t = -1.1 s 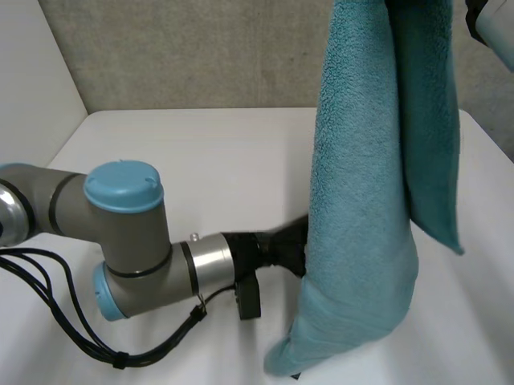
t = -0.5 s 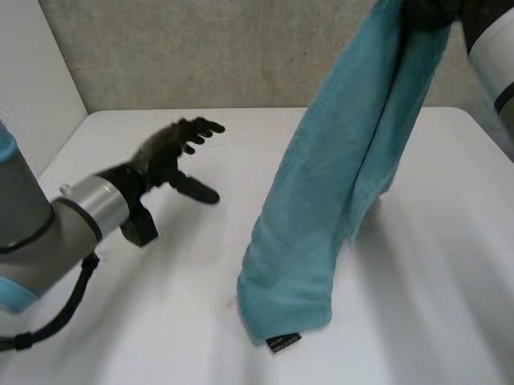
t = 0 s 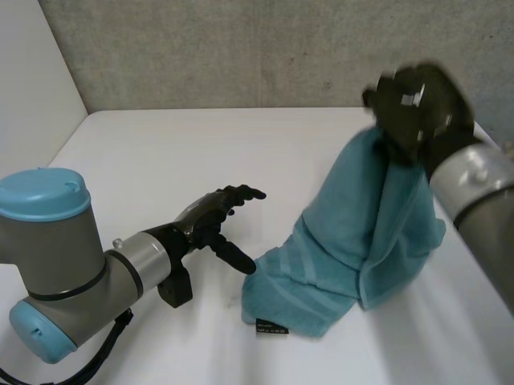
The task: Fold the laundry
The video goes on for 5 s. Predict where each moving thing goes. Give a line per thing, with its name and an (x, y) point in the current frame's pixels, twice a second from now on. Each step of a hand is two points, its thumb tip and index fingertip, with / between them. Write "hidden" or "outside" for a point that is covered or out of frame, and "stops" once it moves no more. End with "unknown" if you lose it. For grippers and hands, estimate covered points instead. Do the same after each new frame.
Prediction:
teal towel: (353, 244) (352, 245) (354, 248) (329, 245) (298, 241) (267, 237) (263, 236) (264, 236) (266, 237) (269, 235) (285, 85)
left robot hand: (254, 269)/(266, 196) (278, 273)/(303, 201) (331, 263)/(356, 190) (314, 280)/(338, 211) (279, 304)/(302, 239) (245, 327)/(267, 267) (226, 309)/(244, 259) (210, 279)/(226, 241) (195, 250)/(207, 223) (187, 224)/(197, 201) outside
right robot hand: (380, 146)/(371, 115) (442, 237)/(418, 209) (427, 235)/(406, 208) (405, 230)/(386, 206) (382, 224)/(364, 203) (358, 218)/(342, 200) (356, 218)/(341, 200) (359, 218)/(344, 199) (362, 218)/(347, 199) (370, 219)/(355, 201) outside

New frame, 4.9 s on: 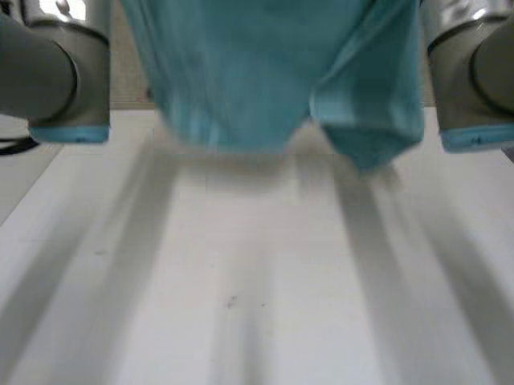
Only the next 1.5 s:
teal towel: (283, 61) (294, 184) (287, 188) (279, 186)
left robot hand: outside (149, 166)/(153, 150) (133, 145)/(136, 128) (129, 138)/(131, 123)
right robot hand: outside (337, 211)/(321, 195) (369, 230)/(361, 176) (347, 241)/(347, 213)

